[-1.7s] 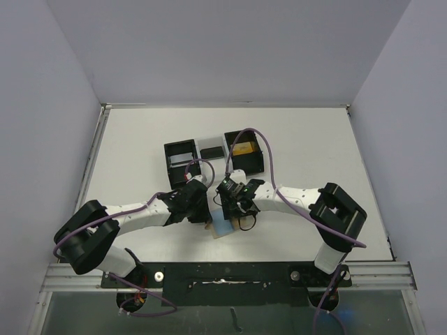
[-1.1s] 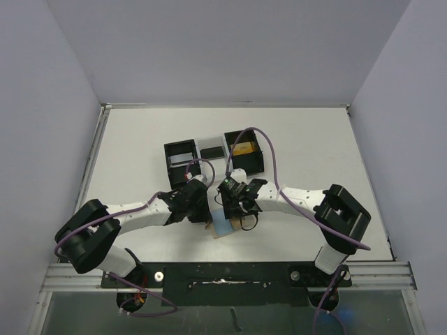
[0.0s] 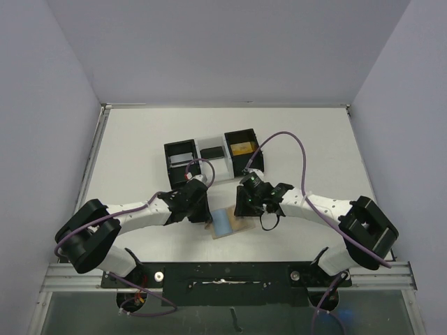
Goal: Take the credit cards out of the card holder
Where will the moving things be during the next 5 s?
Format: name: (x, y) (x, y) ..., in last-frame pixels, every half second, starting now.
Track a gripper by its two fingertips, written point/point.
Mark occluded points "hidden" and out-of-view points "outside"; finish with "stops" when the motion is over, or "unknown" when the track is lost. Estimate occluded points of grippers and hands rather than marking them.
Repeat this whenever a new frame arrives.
robot's left gripper: (212, 219)/(212, 219) (213, 208)/(219, 208) (223, 224)/(227, 223) (227, 223)/(229, 222) (226, 221)/(230, 219) (228, 222)/(230, 221) (227, 222)/(230, 221) (220, 221)/(224, 219) (203, 215)/(210, 213) (202, 221)/(207, 220) (204, 222)/(206, 221)

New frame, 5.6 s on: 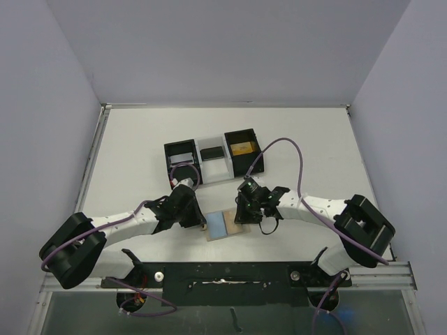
robot's left gripper: (204, 222)/(206, 222) (205, 221)/(206, 221) (205, 221)/(206, 221) (199, 217)/(203, 216) (214, 212)/(219, 211) (212, 217)/(217, 217) (212, 220)/(214, 219) stops
robot's right gripper: (235, 221)/(240, 222) (234, 219)/(237, 219) (220, 218)/(223, 218) (218, 212)/(225, 212) (225, 216)/(231, 218) (224, 220)/(228, 222) (224, 220)/(225, 221) (224, 220)/(226, 221) (225, 221)/(225, 221) (229, 218)/(229, 218) (224, 221)/(226, 221)

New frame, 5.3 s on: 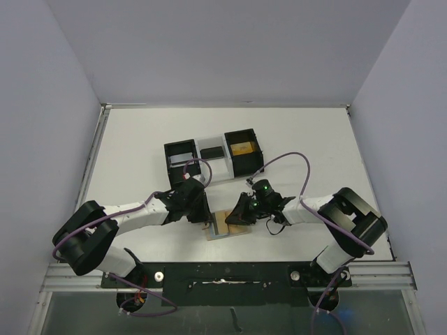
gold card with black stripe: (221, 223) (221, 223) (223, 223) (226, 223) (229, 222) stops
robot's left gripper: (212, 220)/(213, 220) (212, 220)/(213, 220) (212, 219)/(213, 219) (212, 219)/(212, 219) (212, 219)/(212, 219) (221, 212)/(224, 212) (218, 225)/(218, 225) stops

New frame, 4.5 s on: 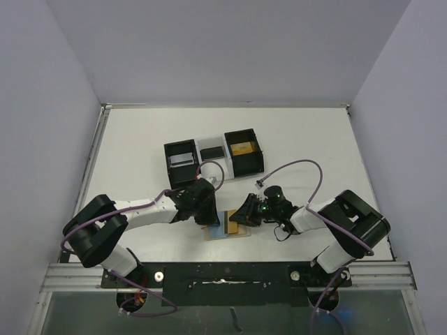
gold card with black stripe: (231, 221) (230, 222) (242, 211) (258, 192) (269, 175) (259, 154) (244, 152) (240, 155) stops
robot's left gripper: (220, 224)/(220, 224) (220, 224)/(220, 224) (216, 221)/(218, 221) (232, 214)/(234, 214) (222, 220)/(227, 219) (201, 205)/(210, 202) (187, 207)/(198, 204) (186, 210)/(196, 207) (186, 210)/(196, 206) (183, 210)/(195, 206) (181, 209)/(193, 204)
robot's right gripper: (229, 219)/(230, 220) (229, 221)/(229, 221) (240, 209)/(240, 209) (260, 189)/(260, 189) (270, 175)/(270, 175) (255, 143)/(255, 143) (242, 150)/(242, 150) (241, 162)/(241, 162) (243, 158)/(243, 158) (242, 150)/(242, 150) (241, 144)/(241, 144)

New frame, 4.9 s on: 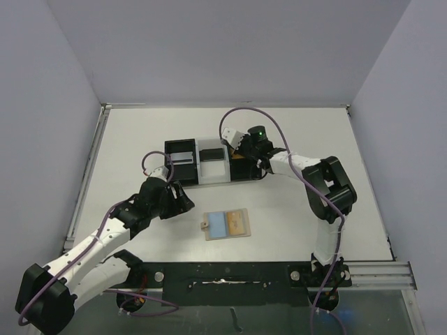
robot's left gripper: (181, 209)/(193, 205) (180, 209)/(193, 205) (179, 209)/(192, 205) (183, 205)/(196, 200) (170, 195)/(184, 189) (202, 202)/(215, 202) (223, 206)/(231, 206) (229, 215)/(232, 214) (228, 222)/(230, 221) (227, 222)/(229, 222) (223, 225)/(225, 224)
robot's right gripper: (242, 145)/(242, 145) (241, 152)/(242, 147) (241, 156)/(243, 149) (238, 143)/(245, 133) (250, 151)/(274, 146) (245, 192)/(262, 198) (246, 210)/(249, 212) (241, 218)/(243, 219) (239, 215)/(240, 216) (238, 219)/(239, 220) (237, 220)/(239, 221)

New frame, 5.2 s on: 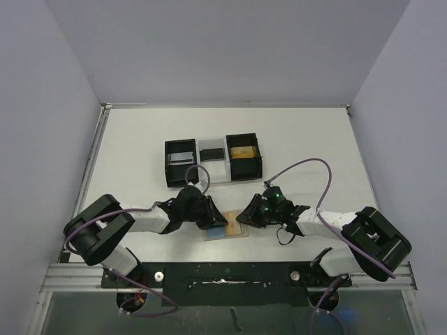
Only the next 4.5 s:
gold card: (233, 223) (231, 224) (230, 224) (229, 224) (228, 224) (226, 224) stops
robot's right gripper: (237, 220)/(238, 221) (237, 220)/(238, 221) (235, 220)/(236, 221) (236, 220)/(238, 221) (234, 217)/(236, 218) (231, 223)/(233, 224) (230, 223)/(232, 224) (229, 222)/(231, 223) (228, 217)/(230, 218) (227, 221)/(229, 222)

